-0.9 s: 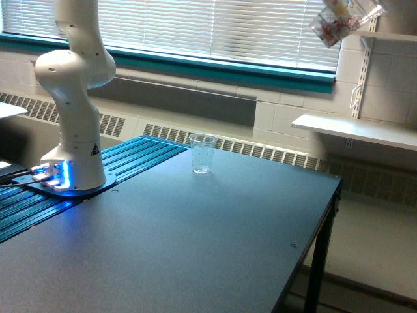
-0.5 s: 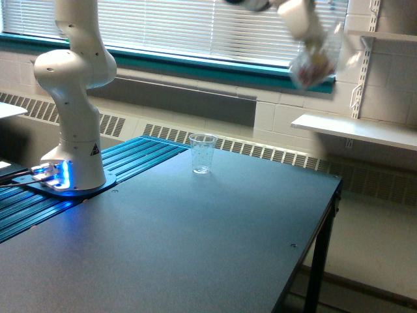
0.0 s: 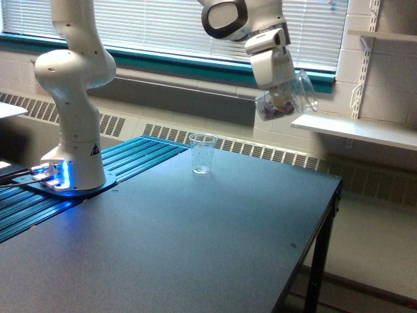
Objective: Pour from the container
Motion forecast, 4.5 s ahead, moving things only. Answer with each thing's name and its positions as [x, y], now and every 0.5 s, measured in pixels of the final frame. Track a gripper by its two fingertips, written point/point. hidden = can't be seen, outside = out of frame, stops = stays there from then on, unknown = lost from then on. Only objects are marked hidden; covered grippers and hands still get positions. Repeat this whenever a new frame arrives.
clear plastic container: [287, 97] [268, 79] [239, 76] [214, 76] [197, 82] [182, 94] [181, 98] [182, 102] [185, 106] [186, 108]
small red and white candies: [277, 108] [260, 87] [231, 85] [207, 83] [192, 88] [177, 98] [176, 102] [178, 106] [187, 113] [203, 142]
gripper: [284, 105]/[285, 105] [267, 86]/[267, 85] [238, 84]/[239, 83] [213, 80]/[214, 79] [196, 85]/[197, 84] [182, 95]/[182, 95] [177, 100]/[178, 99] [180, 103]/[180, 102] [183, 107]/[183, 106] [184, 108]/[185, 108]

